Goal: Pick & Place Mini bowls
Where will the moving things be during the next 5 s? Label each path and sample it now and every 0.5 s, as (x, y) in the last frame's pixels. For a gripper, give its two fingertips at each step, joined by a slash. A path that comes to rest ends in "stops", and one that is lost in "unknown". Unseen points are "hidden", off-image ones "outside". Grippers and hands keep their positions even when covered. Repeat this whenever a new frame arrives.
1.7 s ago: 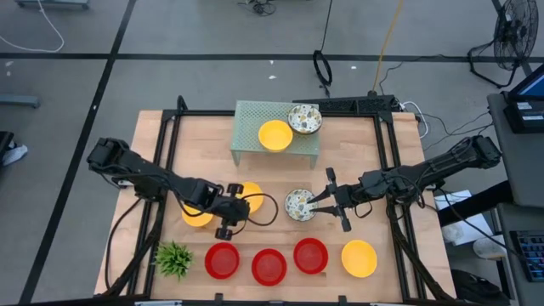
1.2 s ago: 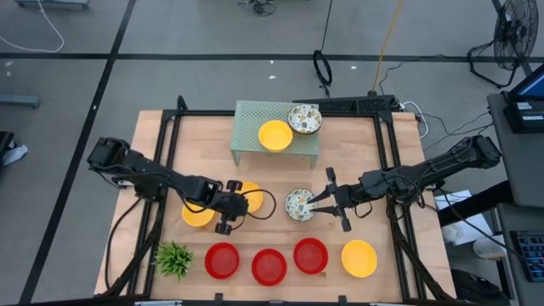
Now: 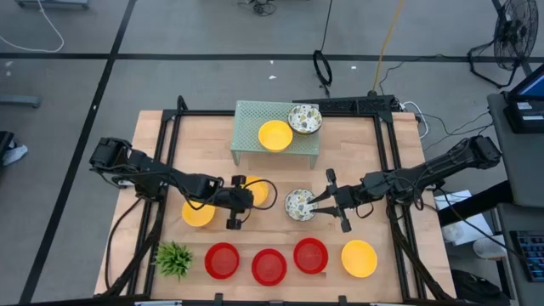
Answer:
yellow bowl: (253, 191) (269, 175) (277, 158) (274, 140) (273, 130) (273, 130) (272, 135) stops
robot's left gripper: (252, 206)/(252, 206) (271, 207)/(271, 207) (278, 161)/(278, 161) (274, 143)/(274, 143) (275, 146)/(275, 146) (274, 146)/(275, 146) (276, 141)/(276, 146) (269, 162)/(270, 173) (231, 192)/(235, 202) (208, 202)/(214, 210) (203, 205)/(210, 212)

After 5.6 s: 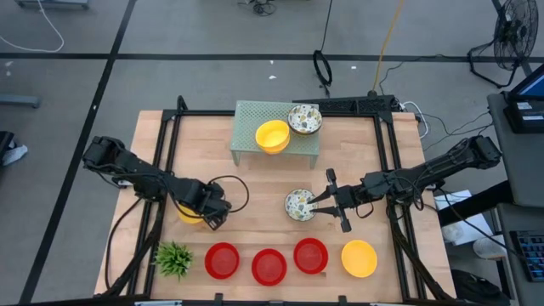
yellow bowl: (193, 207) (192, 206) (194, 201) (211, 192) (246, 162) (262, 146) (273, 133) stops
robot's left gripper: (203, 206)/(209, 213) (199, 208)/(205, 214) (205, 213)/(206, 214) (230, 210)/(230, 210) (254, 182)/(254, 182) (267, 149)/(267, 149) (275, 151)/(275, 151) (274, 146)/(274, 147) (271, 145)/(272, 149) (272, 139)/(273, 148) (279, 163)/(279, 172)

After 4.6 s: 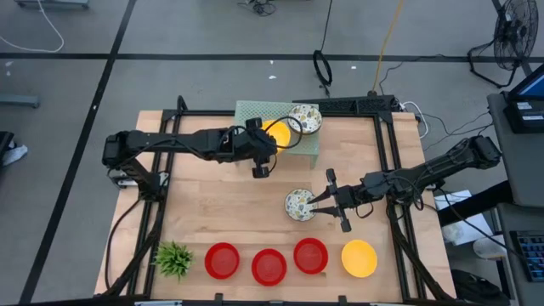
robot's left gripper: (273, 141)/(275, 150) (280, 170)/(279, 180) (268, 206)/(267, 216) (241, 238)/(240, 248) (228, 247)/(231, 255) (222, 257)/(224, 265) (219, 259)/(222, 268) (223, 254)/(225, 263) (226, 234)/(227, 243) (220, 233)/(222, 242) (221, 240)/(223, 249)

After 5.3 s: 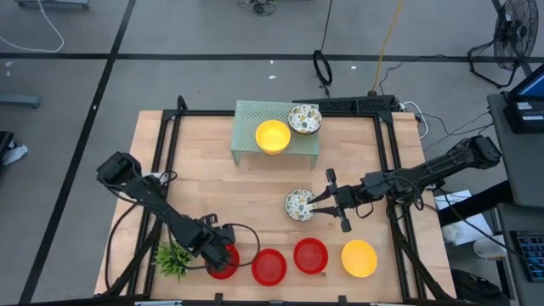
red bowl: (222, 260) (232, 257) (237, 234) (235, 187) (234, 138) (239, 111) (242, 105) (245, 112) stops
robot's left gripper: (221, 240)/(223, 248) (228, 246)/(228, 247) (240, 219)/(240, 220) (230, 172)/(230, 172) (222, 125)/(222, 125) (226, 105)/(227, 105) (231, 102)/(232, 102) (233, 107)/(234, 107) (232, 105)/(236, 106) (241, 111)/(244, 113) (255, 168)/(255, 174)

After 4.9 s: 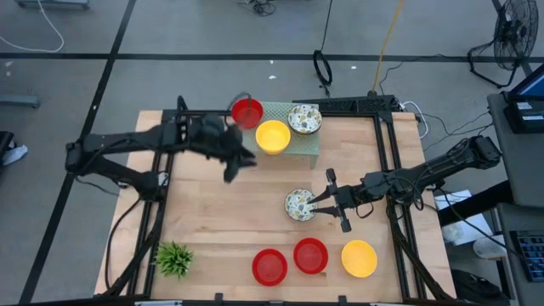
red bowl: (269, 267) (269, 267) (269, 267) (269, 267) (269, 267) (269, 267) (269, 267) (269, 267) (267, 266) (265, 264) (263, 247)
robot's left gripper: (256, 157)/(257, 163) (250, 199)/(251, 207) (250, 213)/(251, 220) (254, 221)/(254, 227) (260, 235)/(260, 246) (267, 245)/(267, 259) (265, 238)/(266, 253) (263, 238)/(264, 252) (264, 243)/(266, 257) (266, 247)/(266, 254) (271, 244)/(271, 244)
robot's right gripper: (309, 210)/(308, 204) (310, 206)/(309, 200) (311, 205)/(309, 199) (316, 226)/(313, 221) (319, 232)/(315, 227) stops

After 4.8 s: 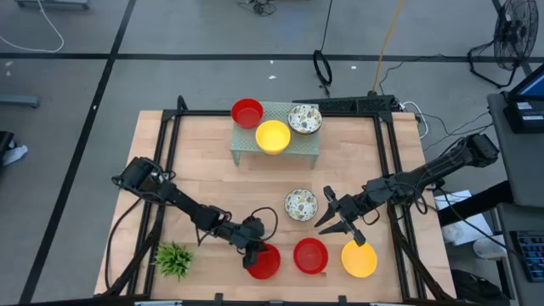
red bowl: (263, 261) (264, 226) (249, 136) (246, 113) (246, 109) (246, 116) stops
robot's left gripper: (268, 248)/(268, 249) (270, 212)/(270, 212) (245, 119)/(245, 119) (236, 96)/(236, 96) (237, 98)/(237, 98) (237, 100)/(240, 102) (252, 105)/(256, 110) (270, 149)/(270, 156) (273, 169)/(272, 178) (273, 176)/(272, 185) (272, 180)/(272, 189)
robot's right gripper: (318, 233)/(315, 227) (319, 233)/(315, 227) (318, 232)/(315, 227) (316, 228)/(313, 222) (315, 225)/(312, 220) (315, 226)/(312, 220) (311, 218)/(310, 212) (311, 208)/(310, 202) (313, 218)/(312, 213) (309, 224)/(306, 213) (306, 214)/(305, 207)

